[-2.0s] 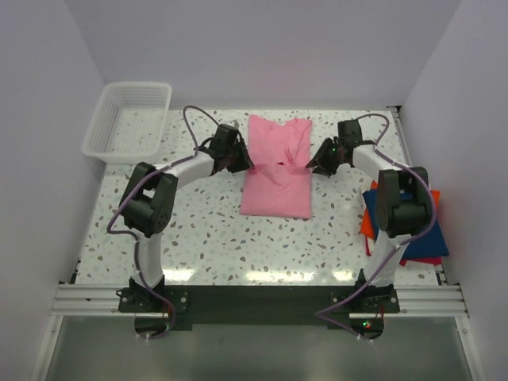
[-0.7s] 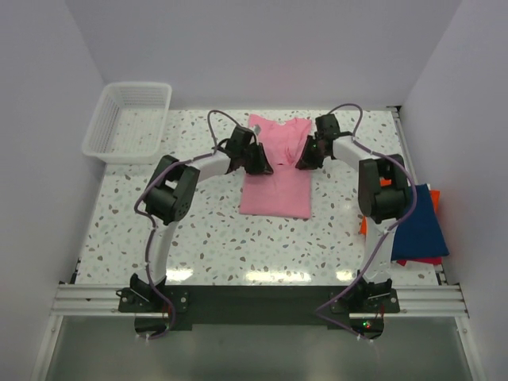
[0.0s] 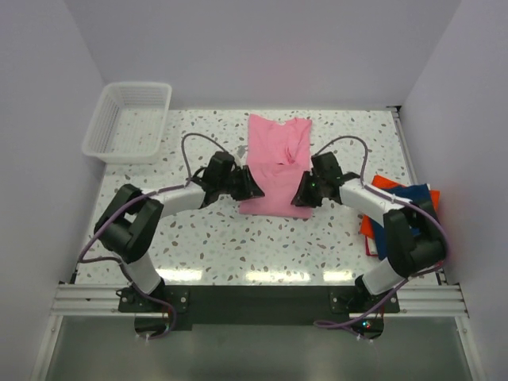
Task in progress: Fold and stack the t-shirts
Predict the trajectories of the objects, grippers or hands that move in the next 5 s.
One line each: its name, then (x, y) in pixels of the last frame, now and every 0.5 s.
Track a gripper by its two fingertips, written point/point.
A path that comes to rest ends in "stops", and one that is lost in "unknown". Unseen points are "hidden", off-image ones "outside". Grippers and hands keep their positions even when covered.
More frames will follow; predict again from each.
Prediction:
pink t-shirt: (277, 167) (277, 167) (277, 167) (277, 167) (277, 167) (273, 187) (273, 205) (273, 193) (271, 187) (271, 182) (271, 181)
robot's left gripper: (260, 195)/(263, 194) (245, 214)/(248, 213) (236, 212)/(245, 210) (240, 208)/(247, 206) (244, 208)/(244, 208) (239, 230)/(239, 230) (230, 243)/(230, 243) (238, 201)/(238, 201) (240, 161)/(240, 161) (231, 154)/(240, 148) (247, 155)/(247, 155)
robot's right gripper: (292, 202)/(296, 203) (305, 216)/(308, 218) (307, 213)/(315, 218) (303, 212)/(311, 217) (305, 214)/(305, 214) (309, 223)/(309, 223) (315, 247)/(315, 247) (312, 213)/(312, 213) (307, 169)/(307, 169) (304, 156)/(315, 163) (286, 158)/(290, 159)

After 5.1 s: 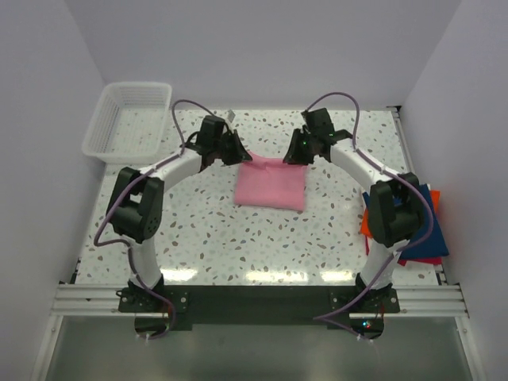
pink t-shirt: (271, 181) (271, 181) (271, 181) (271, 181) (271, 181) (271, 181) (271, 181) (280, 181) (312, 171) (352, 161) (380, 162)
robot's left gripper: (251, 159)/(251, 159) (254, 156)/(254, 156) (249, 155)/(249, 155) (248, 142)/(252, 140) (279, 170)/(282, 170) (282, 195)/(284, 195) (282, 193)/(284, 194) (285, 168)/(286, 168) (281, 162)/(283, 162) (282, 158)/(284, 158) (283, 158)/(285, 158)
robot's right gripper: (285, 161)/(289, 162) (286, 160)/(289, 161) (300, 158)/(303, 159) (311, 145)/(322, 153) (294, 169)/(311, 175) (290, 179)/(307, 184) (293, 183)/(296, 184) (307, 184)/(307, 184) (336, 165)/(336, 165) (376, 148)/(376, 148) (404, 145)/(405, 145)

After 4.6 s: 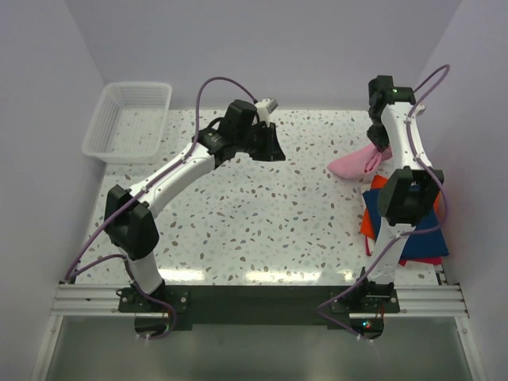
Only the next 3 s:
pink t-shirt: (361, 163) (387, 162) (403, 158) (403, 193) (405, 223) stops
robot's left gripper: (283, 157)/(285, 158) (284, 158)/(285, 158) (284, 158)/(286, 159) (284, 165)/(286, 166) (283, 175)/(285, 175) (245, 176)/(249, 176) (204, 187)/(212, 188)
robot's right gripper: (383, 150)/(383, 150) (413, 142)/(413, 143) (422, 135)/(422, 135) (427, 171)/(428, 172) (397, 188)/(422, 214) (339, 177)/(365, 192) (271, 196)/(299, 196)

